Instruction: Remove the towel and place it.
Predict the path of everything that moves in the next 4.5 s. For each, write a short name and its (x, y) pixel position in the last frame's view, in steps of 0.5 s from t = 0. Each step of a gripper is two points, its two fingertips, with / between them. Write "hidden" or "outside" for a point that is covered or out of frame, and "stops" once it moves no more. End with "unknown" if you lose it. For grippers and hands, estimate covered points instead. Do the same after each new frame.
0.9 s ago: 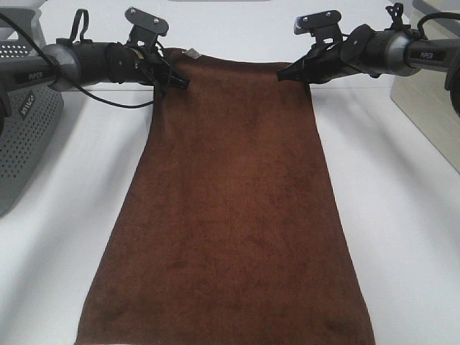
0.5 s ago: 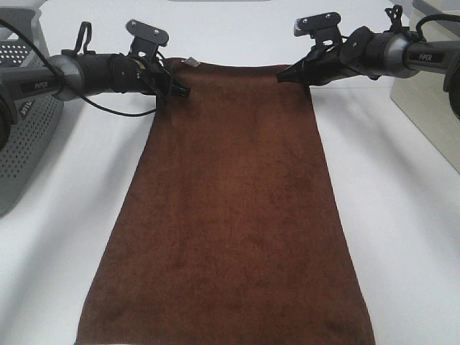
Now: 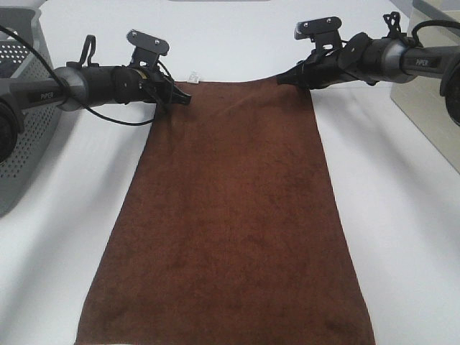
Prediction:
left gripper: (189, 102)/(190, 97) (190, 95)/(184, 81) (169, 56)/(173, 31) outside outside outside outside outside outside outside
right gripper: (277, 78)/(278, 83) (277, 76)/(288, 86) (285, 27)/(321, 27) outside outside outside outside outside outside outside

